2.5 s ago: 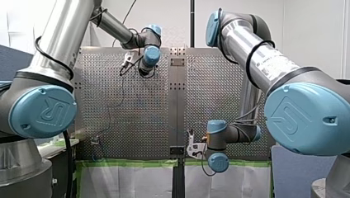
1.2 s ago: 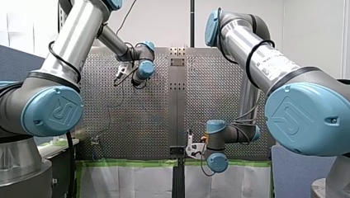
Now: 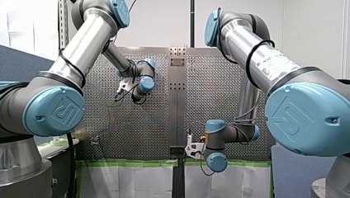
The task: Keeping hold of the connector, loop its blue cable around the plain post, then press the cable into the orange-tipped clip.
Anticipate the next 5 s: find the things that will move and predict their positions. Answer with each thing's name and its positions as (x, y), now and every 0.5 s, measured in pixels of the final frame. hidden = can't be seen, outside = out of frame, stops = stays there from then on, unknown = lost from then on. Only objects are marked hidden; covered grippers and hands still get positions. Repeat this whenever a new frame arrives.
robot's left gripper: (136, 98) (140, 101) (141, 105) (146, 111) (154, 119) (160, 125) (168, 134) (173, 136) (177, 138) (180, 139) (180, 139)

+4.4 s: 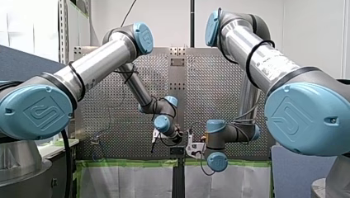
robot's left gripper: (180, 139) (180, 140) (180, 139) (178, 139) (178, 141) (175, 141) (179, 139) (180, 135) (177, 135) (178, 132) (174, 130)
robot's right gripper: (205, 142) (209, 144) (210, 144) (213, 145) (217, 145) (219, 144) (222, 140) (225, 147) (226, 155) (225, 151) (225, 148)

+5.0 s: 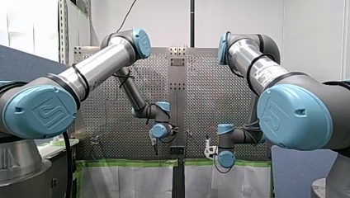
robot's left gripper: (174, 130) (171, 130) (167, 130) (165, 130) (167, 132) (169, 137) (173, 139) (176, 132) (181, 132) (185, 133) (185, 133)
robot's right gripper: (225, 148) (225, 145) (225, 142) (226, 140) (226, 140) (226, 140) (225, 141) (224, 143) (223, 143) (223, 144) (228, 146)

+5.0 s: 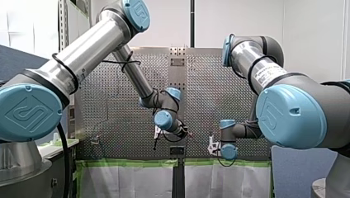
robot's left gripper: (185, 133) (181, 133) (180, 133) (178, 132) (181, 131) (181, 132) (184, 133) (179, 135) (179, 142) (177, 147) (178, 146)
robot's right gripper: (228, 146) (231, 149) (228, 149) (227, 150) (227, 150) (226, 150) (225, 151) (217, 154) (212, 154) (210, 154) (208, 152)

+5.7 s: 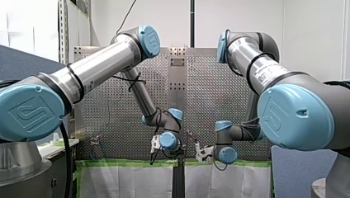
robot's left gripper: (178, 146) (176, 145) (180, 141) (180, 146) (180, 146) (177, 138) (182, 134) (180, 130) (174, 131) (177, 127) (176, 130)

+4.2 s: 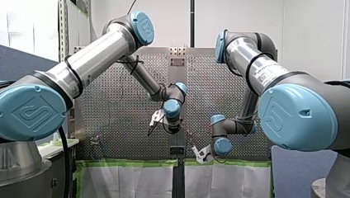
robot's left gripper: (175, 130) (177, 127) (177, 134) (176, 127) (171, 129) (169, 129) (173, 132) (171, 136) (170, 145) (168, 156) (164, 167)

